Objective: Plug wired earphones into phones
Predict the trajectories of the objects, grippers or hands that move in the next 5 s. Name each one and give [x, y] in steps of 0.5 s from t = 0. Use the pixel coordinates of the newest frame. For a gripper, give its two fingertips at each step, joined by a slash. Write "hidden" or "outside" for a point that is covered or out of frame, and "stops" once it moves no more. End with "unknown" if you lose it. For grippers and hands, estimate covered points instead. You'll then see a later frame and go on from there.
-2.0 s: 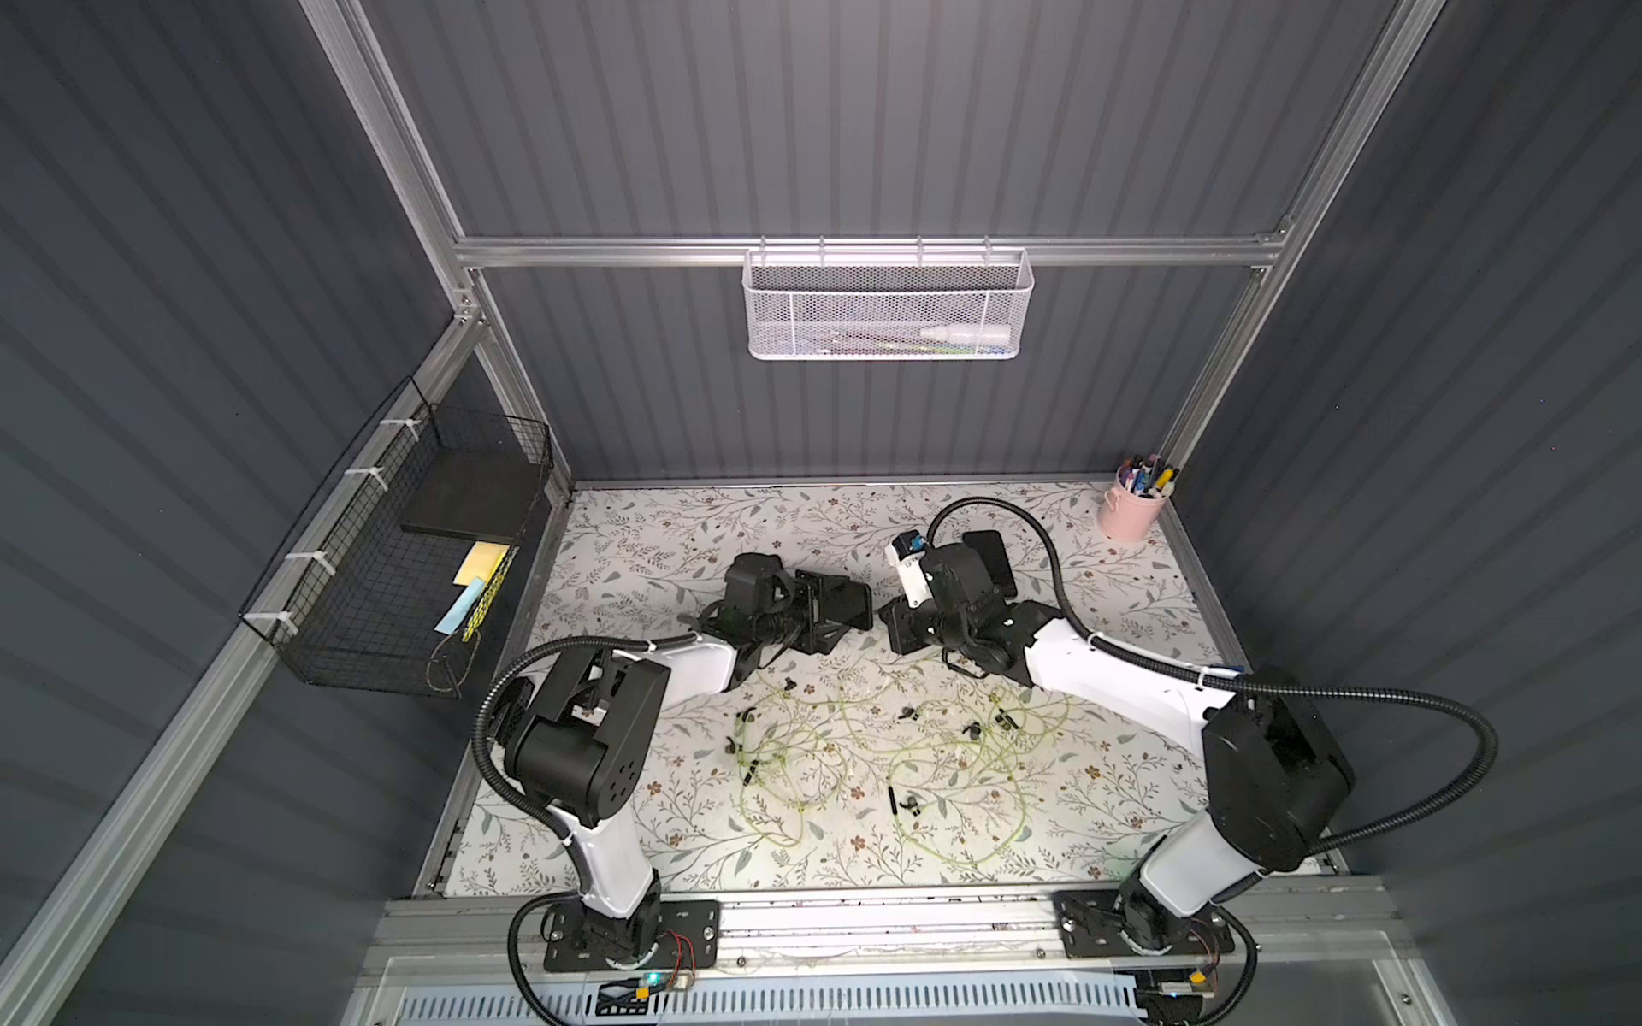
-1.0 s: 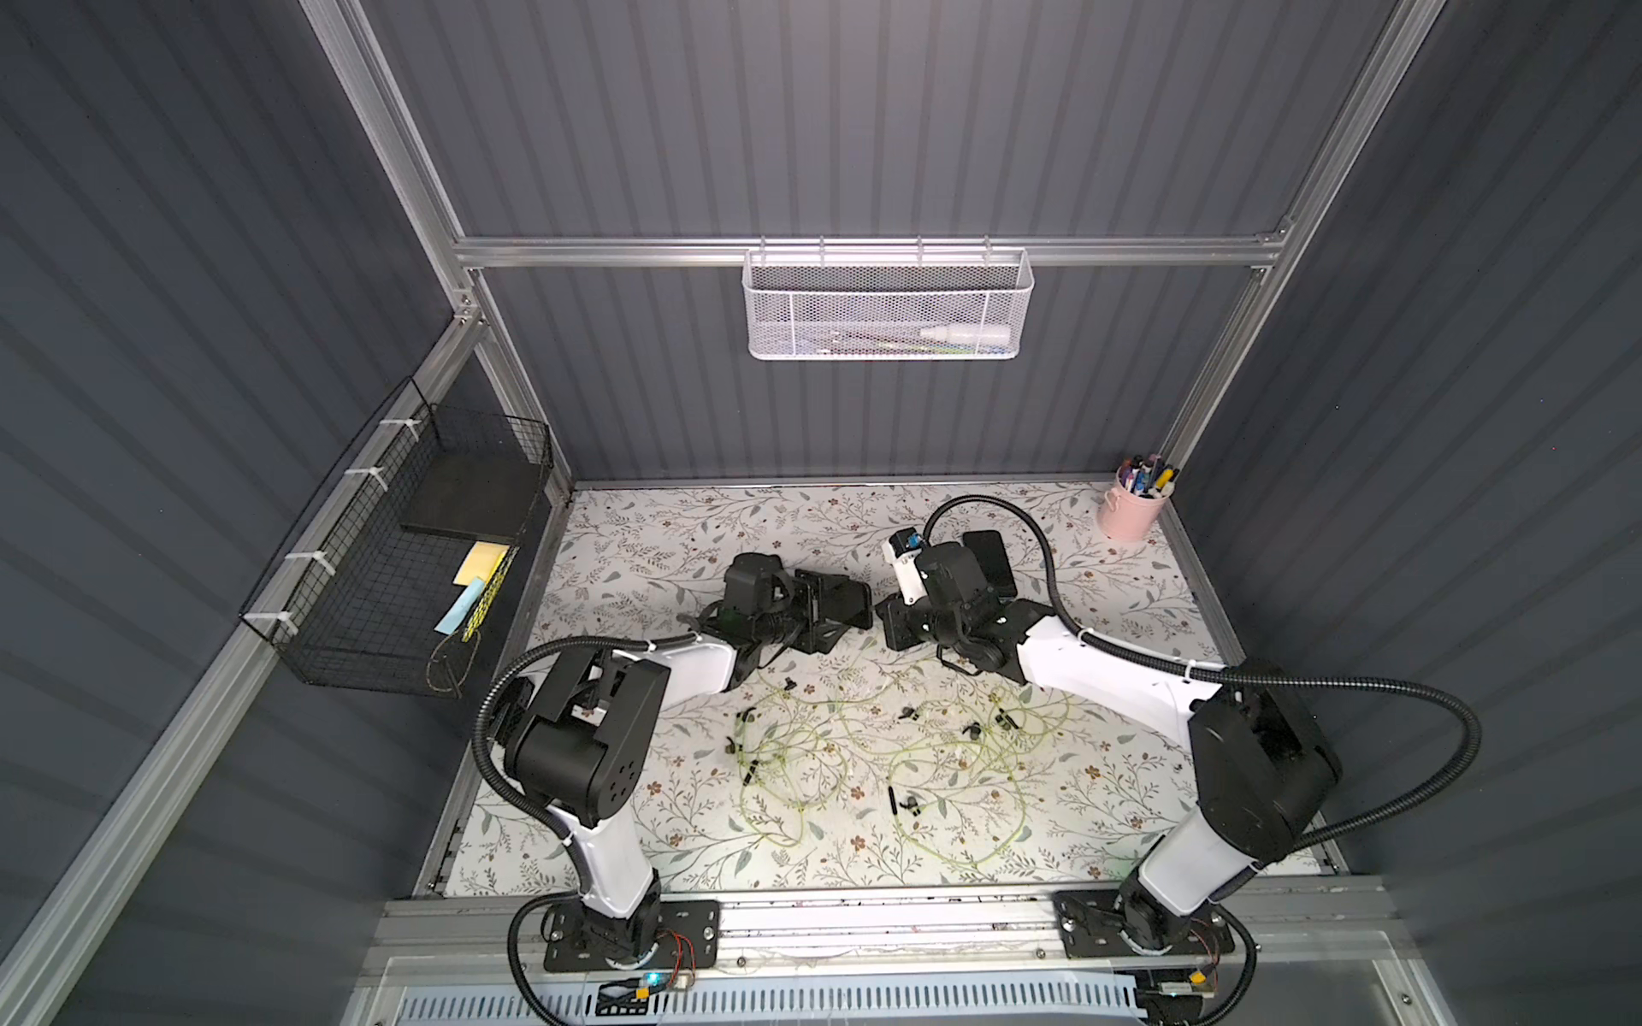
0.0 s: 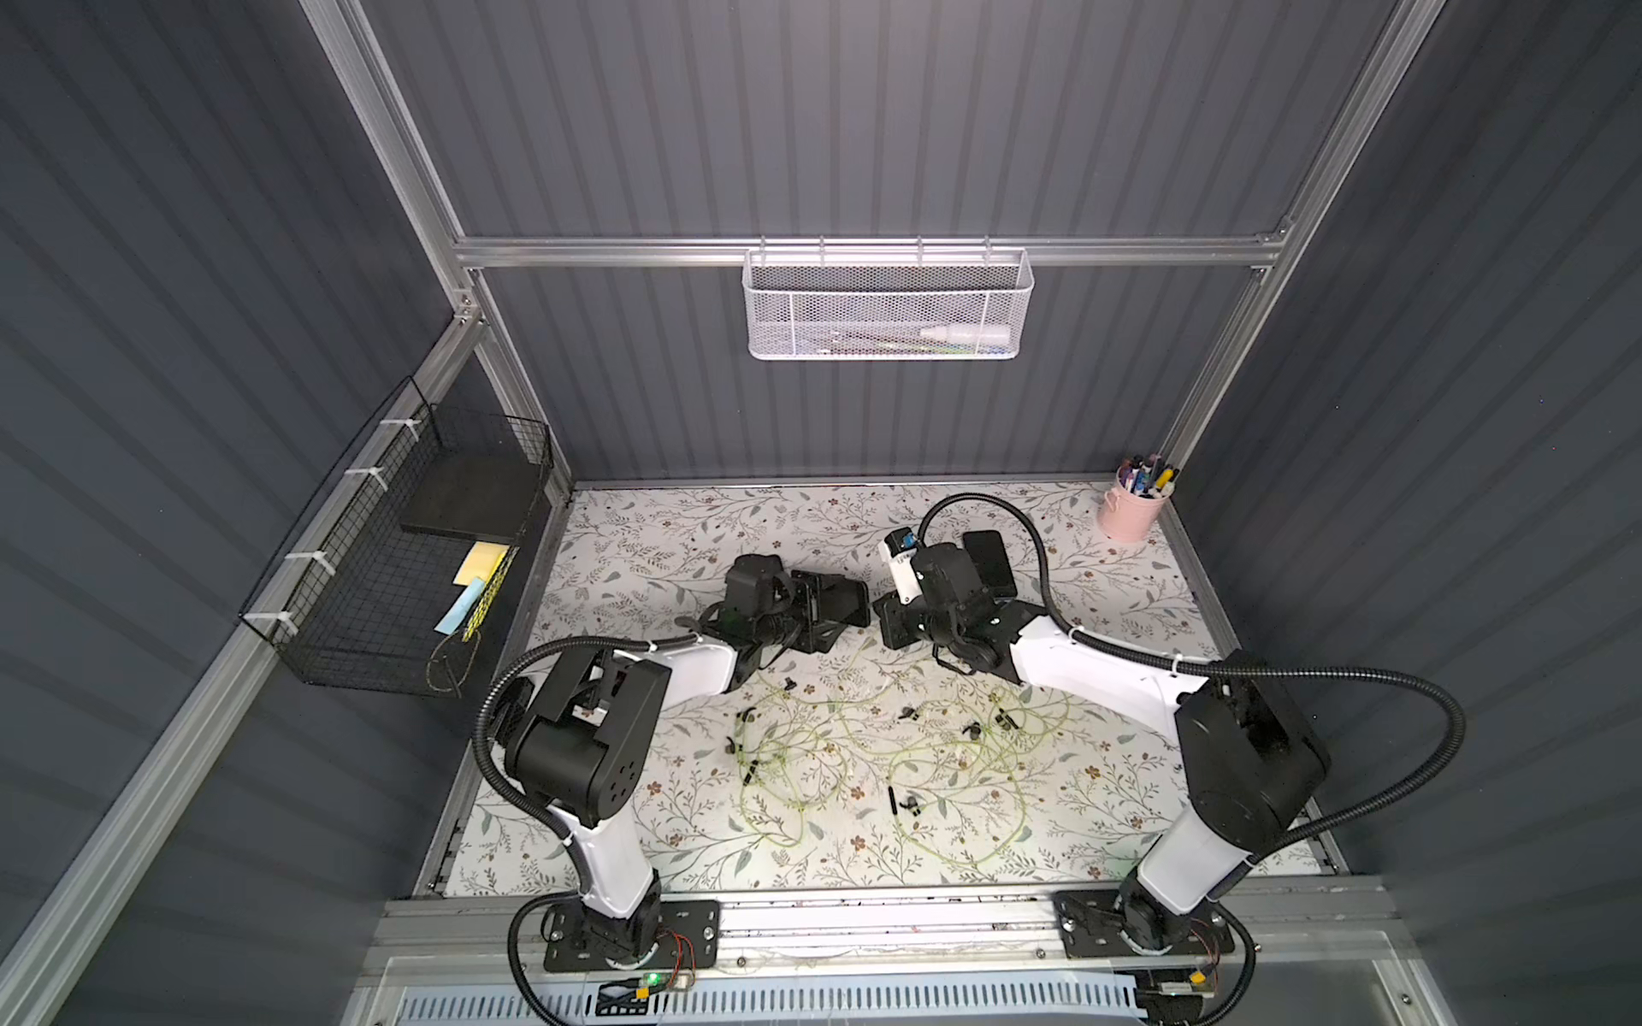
robot's right gripper: [875, 601]/[878, 600] [877, 598]/[880, 597] [876, 599]/[878, 598] [878, 592]/[880, 591] [874, 599]/[877, 598] [882, 598]/[884, 597] [899, 601]/[902, 600] [900, 599]/[903, 598] [918, 599]/[920, 598] [904, 608]/[906, 607] [898, 605]/[900, 604]

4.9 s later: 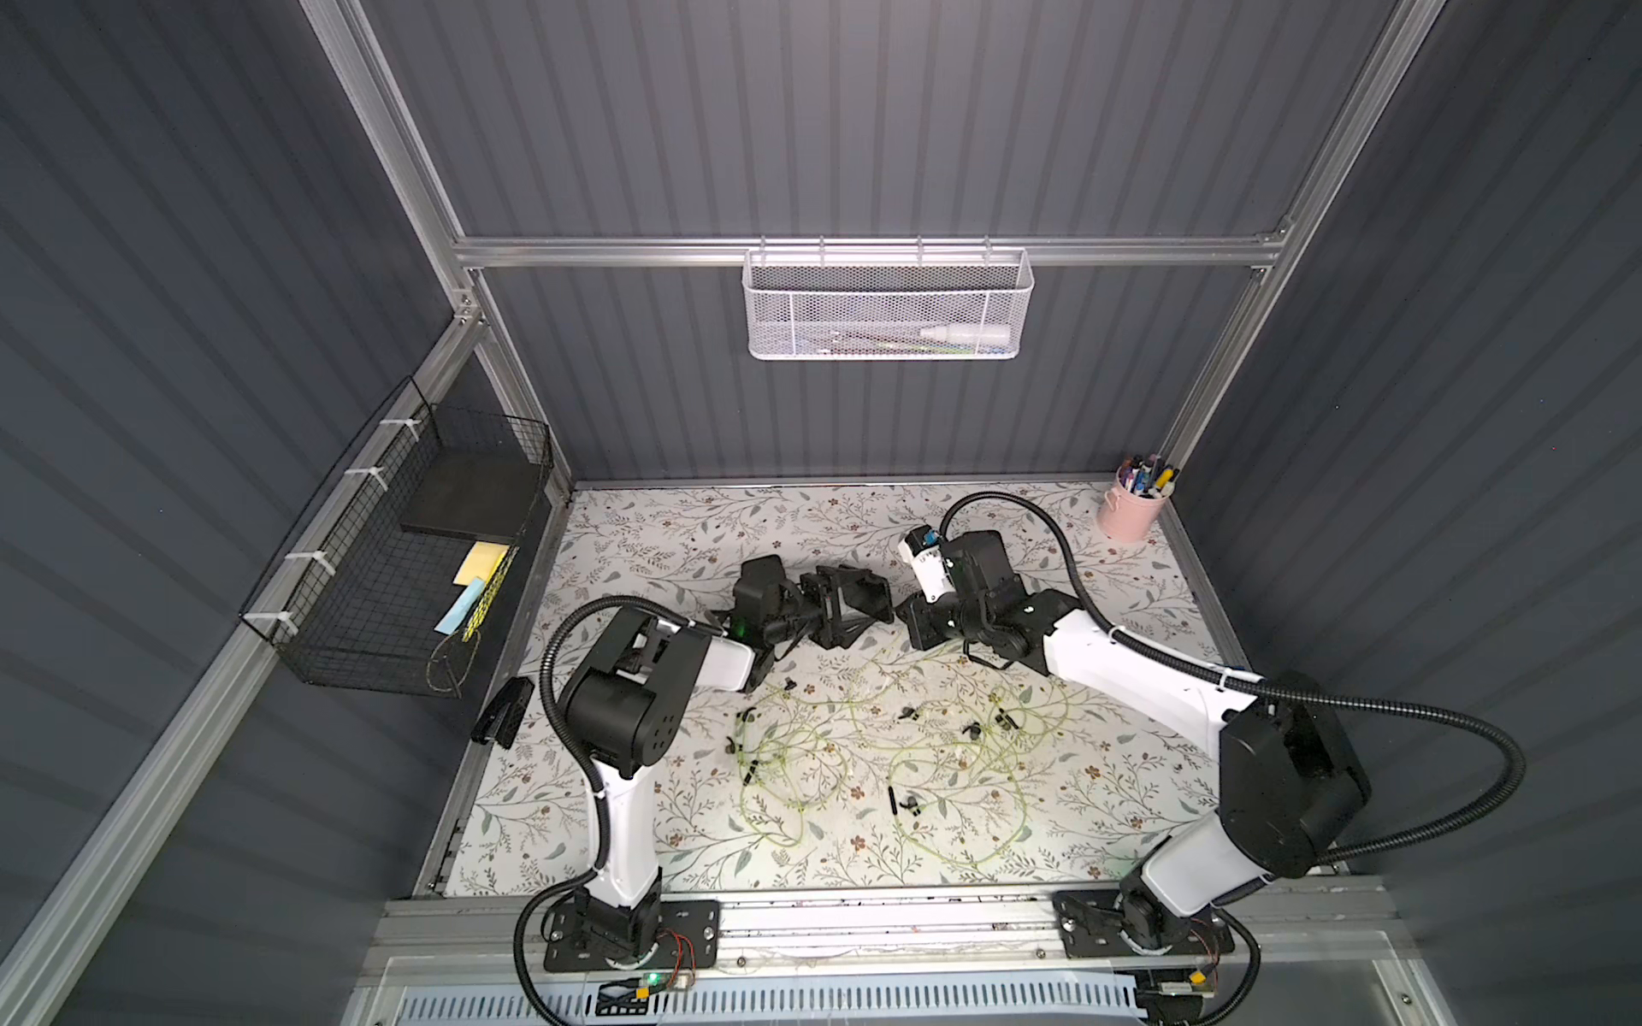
robot's left gripper: [876, 616]/[871, 574] [876, 616]/[871, 574] [876, 615]/[870, 573] [874, 616]/[868, 574] [872, 619]/[867, 577] [868, 622]/[862, 579] [866, 620]/[859, 578] [864, 616]/[856, 574] [860, 603]/[870, 562] [811, 590]/[845, 569] [802, 591]/[840, 578]
robot's right gripper: [898, 607]/[901, 606] [899, 601]/[902, 600] [897, 598]/[900, 597] [894, 599]/[897, 598] [893, 601]/[895, 599] [887, 600]/[889, 599] [882, 599]/[884, 598] [876, 595]/[878, 594] [886, 598]/[923, 582] [949, 610]/[993, 608] [949, 631]/[995, 632]

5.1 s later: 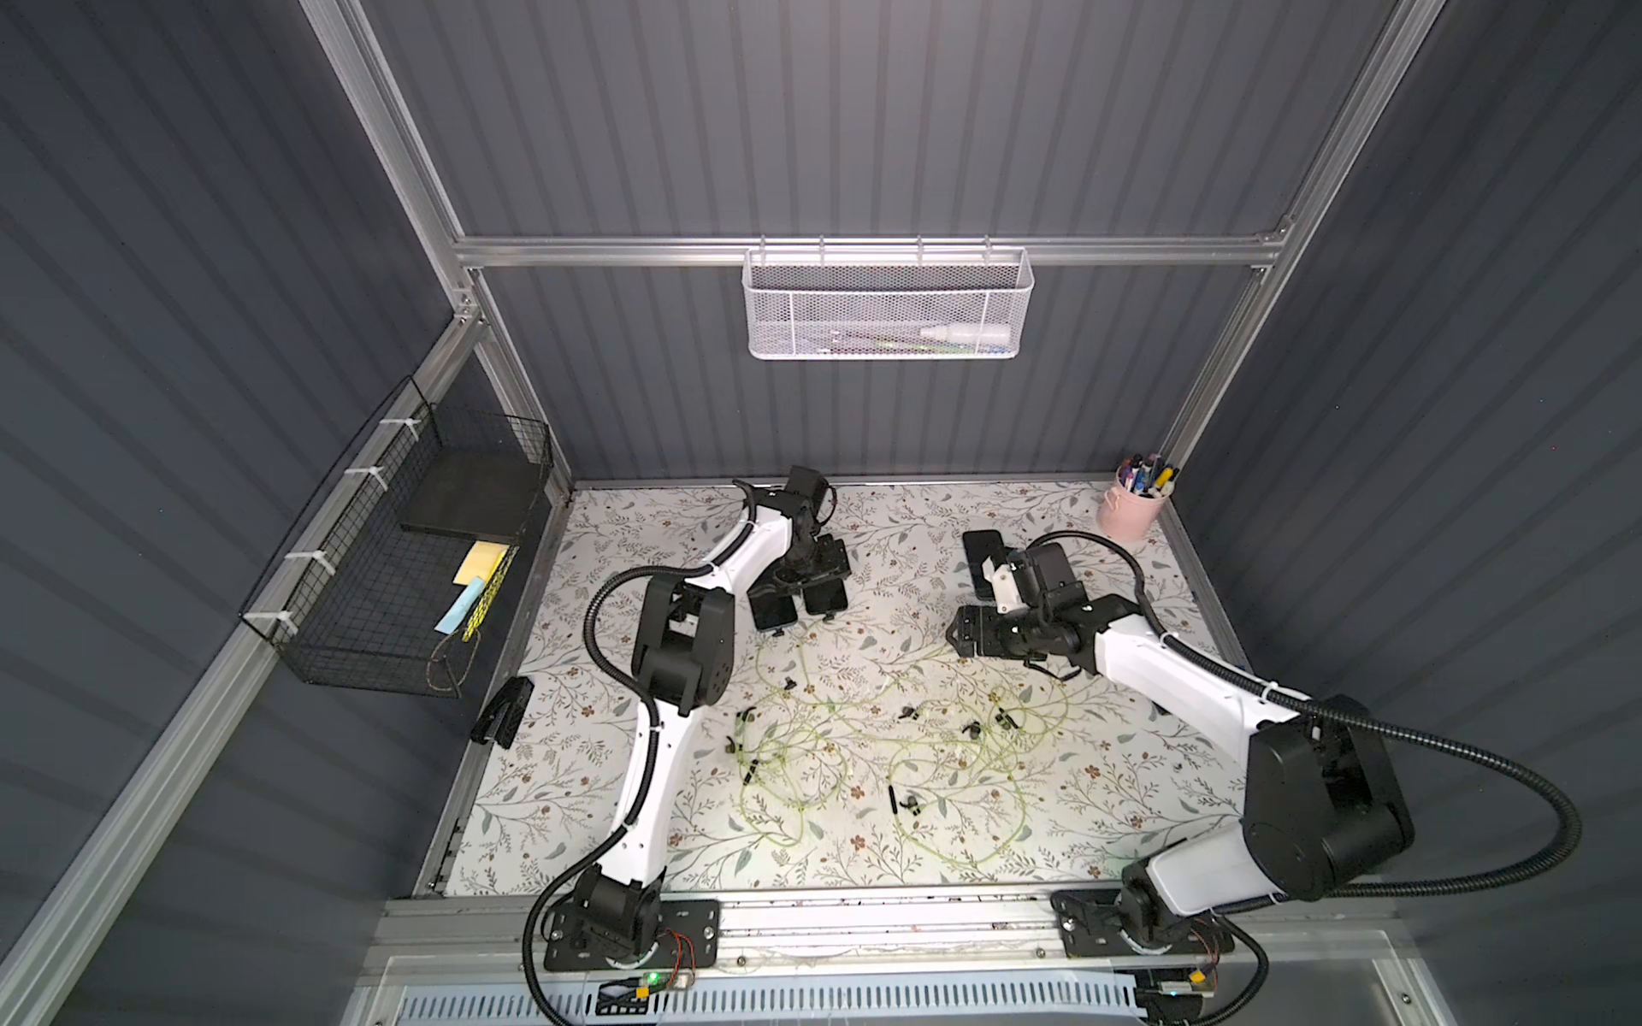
robot's left gripper: [800, 591]/[843, 578] [781, 567]/[828, 554] [764, 676]/[791, 679] [756, 702]/[780, 705] [760, 699]/[770, 701] [764, 694]/[765, 694] [794, 702]/[796, 703] [837, 640]/[838, 640] [856, 631]/[857, 632] stops
robot's right gripper: [948, 632]/[994, 632] [873, 650]/[916, 645] [884, 659]/[921, 658] [901, 657]/[939, 658] [906, 663]/[943, 663] [905, 652]/[939, 651] [867, 663]/[893, 661] [889, 624]/[904, 638] [864, 604]/[874, 611] stops

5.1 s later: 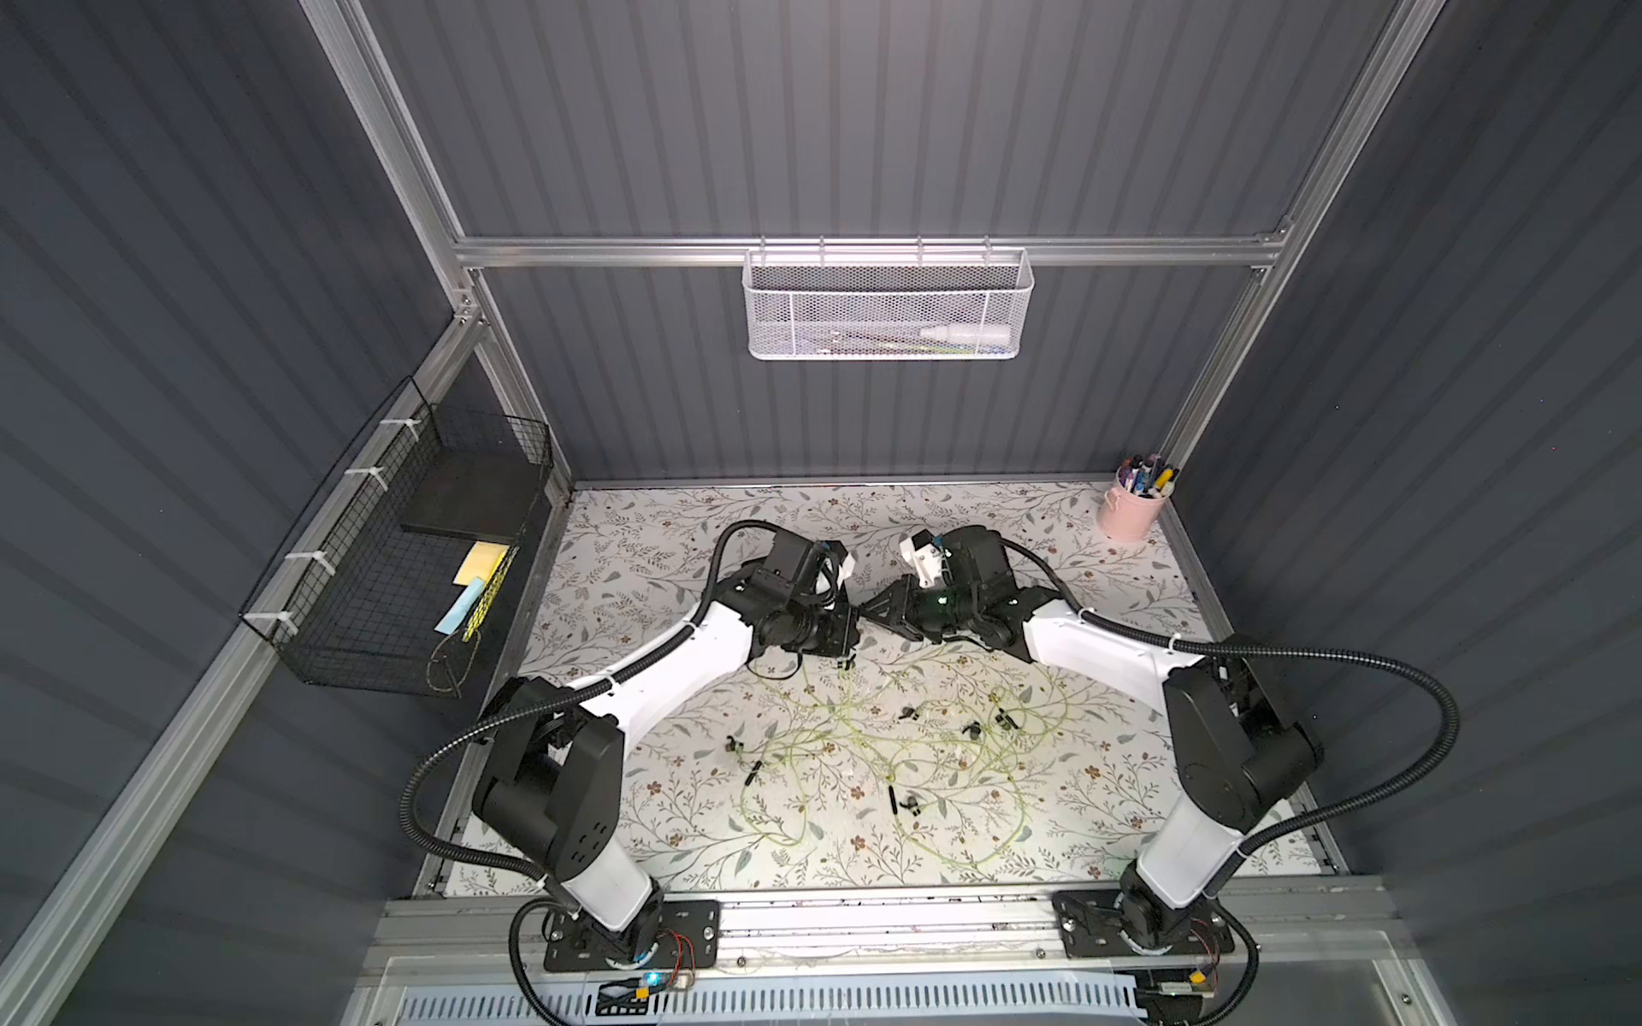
black smartphone with blue edge: hidden hidden hidden hidden hidden [987, 564] [956, 574] [907, 590] [889, 598] stops
green wired earphones: [808, 744] [808, 744] [810, 738] [831, 721] [857, 702] [877, 687] stops
robot's left gripper: [858, 640]/[859, 640] [860, 641]/[860, 641] [838, 633]/[875, 636] [830, 545]/[872, 528] [839, 551]/[881, 530] [862, 541]/[905, 525] [870, 558]/[917, 544] [862, 578]/[912, 569] [853, 593]/[905, 591] [868, 602]/[910, 606] [860, 602]/[908, 612]
robot's right gripper: [861, 609]/[867, 613] [860, 606]/[863, 608] [862, 606]/[863, 607] [991, 580]/[993, 581] [1023, 579]/[1024, 581] [1017, 559]/[1019, 561] [985, 568]/[987, 569] [923, 589]/[924, 589] [931, 609]/[932, 610] [944, 608]/[945, 609] [948, 618]/[949, 619]

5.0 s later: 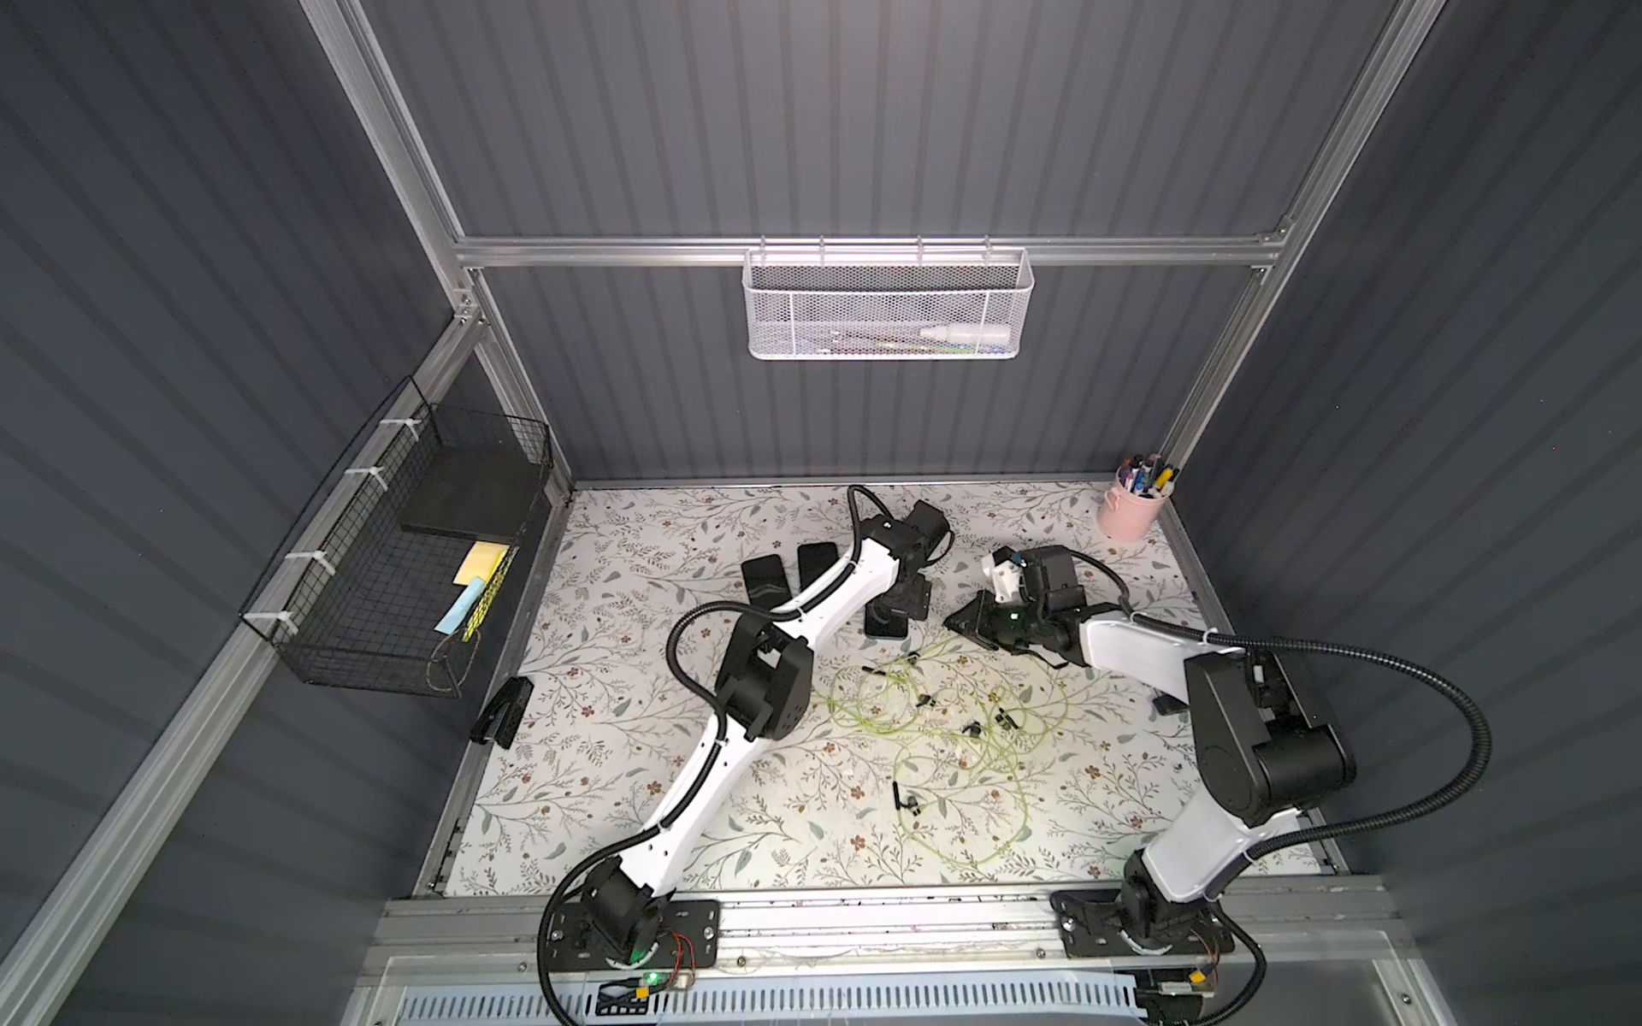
black smartphone with blue edge: [885, 603] [877, 610] [873, 613] [872, 613] [872, 613] [864, 610] [838, 602] stops
robot's left gripper: [860, 602]/[908, 612] [858, 614]/[897, 627] [847, 622]/[892, 641] [853, 622]/[893, 640] [853, 622]/[890, 639] [845, 628]/[886, 635] [827, 609]/[861, 580] [831, 630]/[841, 585] stops
robot's right gripper: [948, 618]/[949, 619] [950, 619]/[952, 620] [953, 621]/[955, 621] [954, 622]/[956, 623] [955, 629]/[957, 630] [949, 644]/[950, 644] [924, 658]/[925, 658] [884, 644]/[885, 644] [878, 625]/[879, 624] [869, 608]/[871, 607] [865, 608]/[866, 607]

